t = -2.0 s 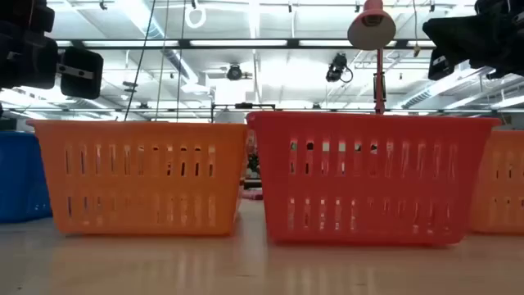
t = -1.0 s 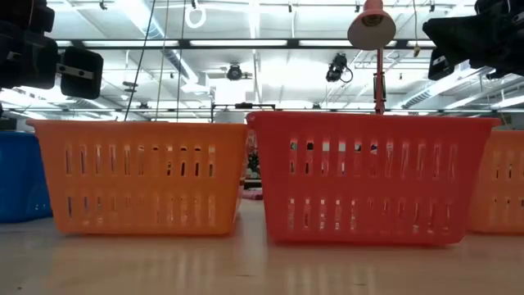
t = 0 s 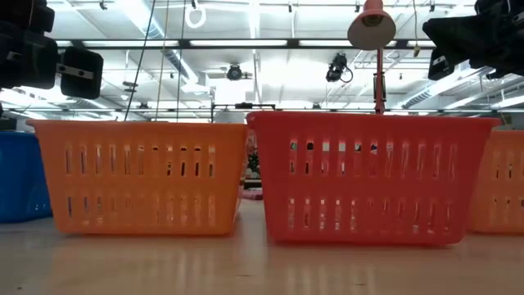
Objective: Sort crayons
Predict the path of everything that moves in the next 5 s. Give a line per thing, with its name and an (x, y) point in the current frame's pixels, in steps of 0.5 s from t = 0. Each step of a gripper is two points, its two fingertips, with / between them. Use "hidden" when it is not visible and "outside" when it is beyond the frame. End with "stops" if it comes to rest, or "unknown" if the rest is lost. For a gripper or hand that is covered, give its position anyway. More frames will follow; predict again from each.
robot's left gripper: (19, 49)/outside (19, 49)/outside (19, 49)/outside (62, 2)/outside (130, 25)/(124, 18) (131, 26)/(125, 18) (148, 42)/(146, 37) (166, 73)/(167, 70) (174, 78)/(176, 76) stops
robot's right gripper: (428, 24)/(425, 27) (428, 24)/(425, 27) (428, 24)/(425, 27) (428, 24)/(425, 27) (429, 17)/(426, 19) outside (406, 33)/(406, 35) (369, 64)/(369, 66) (330, 96)/(331, 97) (313, 134)/(318, 136) (310, 168)/(319, 167)

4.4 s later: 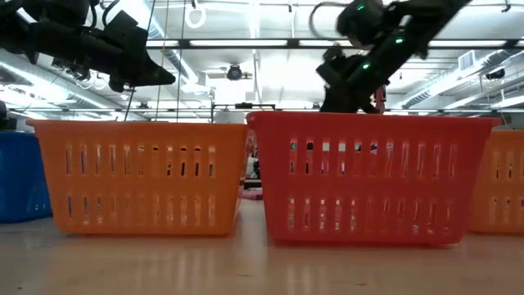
orange plastic basket: (509, 182) (509, 182) (509, 182) (509, 182) (509, 182) (509, 182) (509, 182) (509, 182) (500, 182) (491, 181) (482, 181)
robot's left gripper: (173, 81)/(175, 79) (173, 81)/(175, 79) (173, 82)/(175, 80) (173, 82)/(175, 81) (173, 83)/(175, 81) (173, 83)/(175, 81) (173, 82)/(175, 81) (176, 61)/(178, 61) (176, 53)/(178, 52) (176, 62)/(178, 60) (176, 64)/(178, 62)
robot's right gripper: (313, 126)/(317, 128) (312, 162)/(320, 161) (321, 183)/(330, 182) (329, 195)/(336, 194) (330, 195)/(331, 195) (324, 182)/(326, 182) (318, 134)/(320, 136) (401, 95)/(404, 98) (483, 166)/(489, 167) (458, 180)/(462, 179) (415, 180)/(419, 179)

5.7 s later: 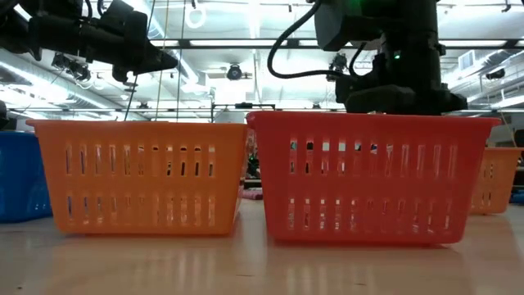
robot's left gripper: (176, 65)/(178, 62) (175, 66)/(177, 64) (175, 68)/(177, 66) (174, 73)/(177, 71) (174, 73)/(176, 72) (173, 80)/(175, 79) (173, 83)/(174, 82) stops
robot's right gripper: (417, 181)/(423, 180) (379, 129)/(388, 130) (292, 151)/(299, 152) (274, 193)/(281, 193) (282, 172)/(288, 172) (333, 174)/(338, 172) (348, 181)/(353, 179) (348, 194)/(353, 193) (346, 196)/(348, 195) (332, 189)/(333, 188) (325, 165)/(327, 165)

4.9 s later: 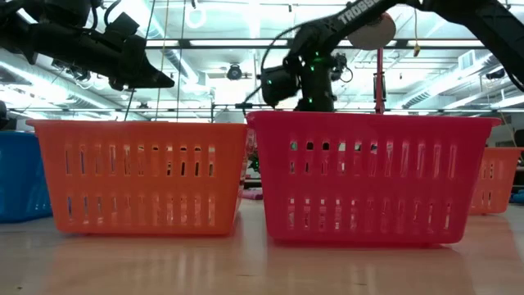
robot's right gripper: (324, 171)/(326, 170) (342, 124)/(344, 124) (414, 143)/(415, 142) (416, 138)/(423, 138) (305, 122)/(314, 123) (271, 180)/(279, 180) (265, 186)/(273, 185) (273, 196)/(281, 195) (281, 197)/(282, 197) (284, 192)/(286, 192) (314, 145)/(315, 145)

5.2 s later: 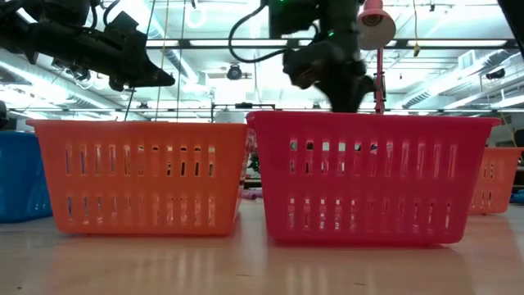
robot's right gripper: (347, 131)/(348, 132) (416, 131)/(417, 131) (411, 131)/(416, 130) (313, 143)/(320, 143) (265, 149)/(271, 151) (261, 171)/(268, 172) (260, 176)/(266, 176) (261, 189)/(267, 189) (275, 190)/(277, 190) (275, 188)/(275, 188) (270, 190)/(277, 191)

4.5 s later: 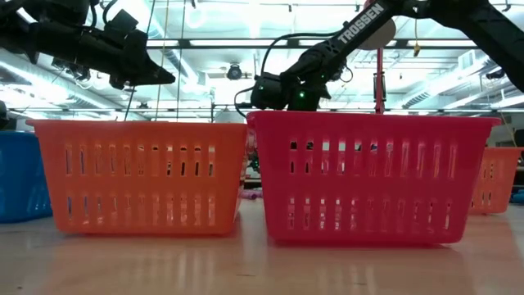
robot's right gripper: (275, 188)/(275, 188) (270, 190)/(277, 191) (280, 192)/(282, 192) (278, 182)/(282, 182) (253, 167)/(261, 167) (262, 184)/(270, 183) (266, 186)/(273, 186) (266, 192)/(270, 192) (269, 195)/(270, 195) (273, 187)/(274, 187) (276, 177)/(277, 177)

